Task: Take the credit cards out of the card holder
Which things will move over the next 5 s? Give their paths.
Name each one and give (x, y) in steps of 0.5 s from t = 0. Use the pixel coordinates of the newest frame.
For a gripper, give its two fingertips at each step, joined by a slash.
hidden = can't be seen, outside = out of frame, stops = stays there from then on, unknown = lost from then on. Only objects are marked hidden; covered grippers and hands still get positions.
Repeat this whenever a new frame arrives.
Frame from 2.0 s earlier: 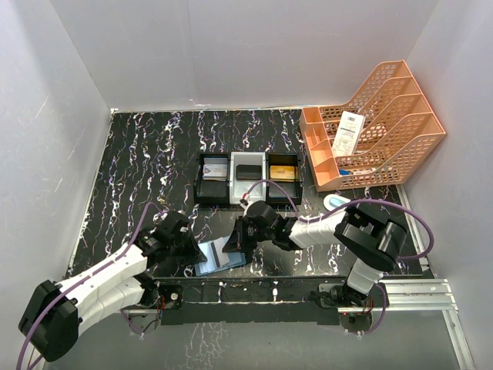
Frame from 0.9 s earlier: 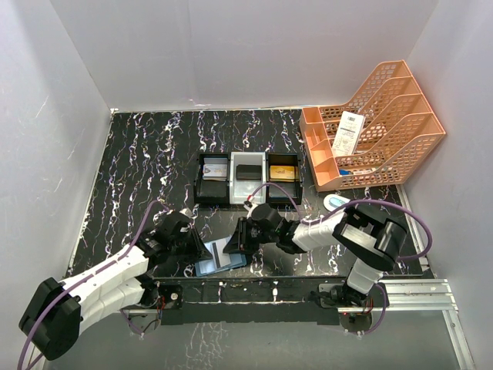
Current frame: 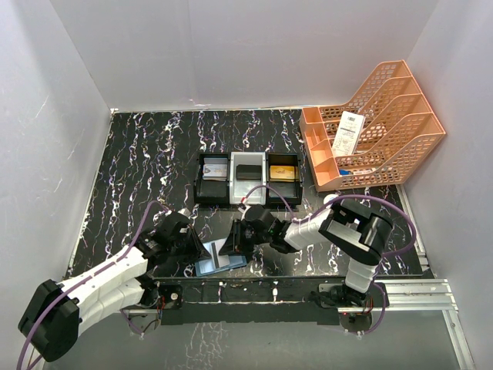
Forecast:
grey credit card with black stripe: (220, 254) (220, 254) (219, 254) (222, 248) (230, 237) (241, 221) (243, 203) (230, 189) hidden hidden hidden
robot's left gripper: (210, 255)/(210, 255) (210, 255)/(210, 255) (210, 255)/(210, 255) (208, 256)/(208, 256) (200, 249)/(211, 244) (184, 226)/(209, 219) (148, 203)/(173, 192) (141, 205)/(166, 193) (139, 205)/(164, 193) (138, 210)/(162, 197) (136, 210)/(161, 196)
robot's right gripper: (220, 253)/(221, 254) (220, 253)/(222, 254) (218, 256)/(219, 256) (222, 251)/(222, 251) (229, 240)/(229, 240) (240, 220)/(240, 220) (246, 205)/(246, 205) (228, 181)/(228, 181) (211, 176)/(211, 176) (212, 172)/(212, 172) (215, 165)/(215, 165)

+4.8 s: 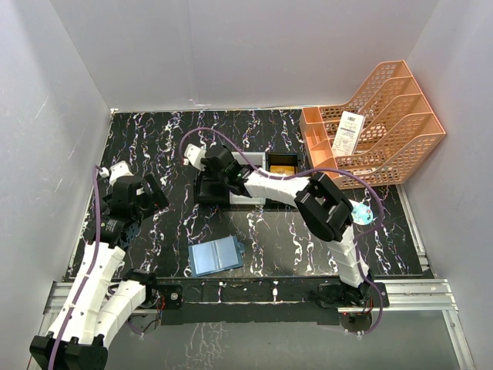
robot's left gripper: (136, 210)/(161, 196) (136, 210)/(161, 196) (135, 210)/(160, 196) (135, 210)/(160, 196) (136, 210)/(161, 196) (136, 210)/(161, 197) (134, 213)/(158, 198) (132, 215)/(156, 200) (126, 217)/(149, 200) stops
robot's right gripper: (214, 164)/(214, 164) (215, 164)/(215, 164) (218, 168)/(219, 166) (218, 172)/(219, 164) (214, 175)/(216, 163) (205, 161)/(214, 145) (214, 197)/(234, 192) (197, 246)/(217, 240) (195, 256)/(215, 248) (196, 255)/(212, 248) (201, 253)/(210, 249)

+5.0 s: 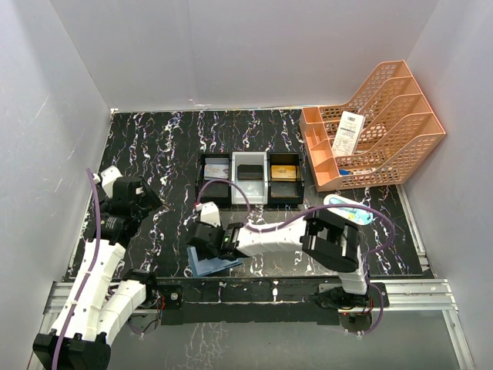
blue card holder: (213, 256) (214, 256) (214, 256) (212, 256) (215, 255) (226, 253) (236, 252) (236, 252) (237, 253) (233, 253) (232, 252)
robot's right gripper: (201, 252)/(210, 249) (192, 255)/(210, 249) (193, 256)/(210, 249) (201, 252)/(206, 250) (198, 253)/(207, 250) (206, 245)/(226, 238) (213, 249)/(236, 240) (235, 242)/(257, 236) (238, 249)/(255, 244) (236, 248)/(249, 244) (243, 204)/(270, 203)

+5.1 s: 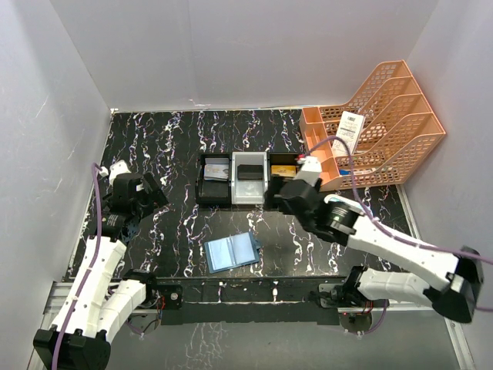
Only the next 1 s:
robot's left gripper: (136, 210)/(160, 196) (126, 195)/(153, 182) (95, 162)/(127, 148)
robot's right gripper: (265, 194)/(292, 196) (308, 183)/(335, 187) (330, 131)/(363, 130)

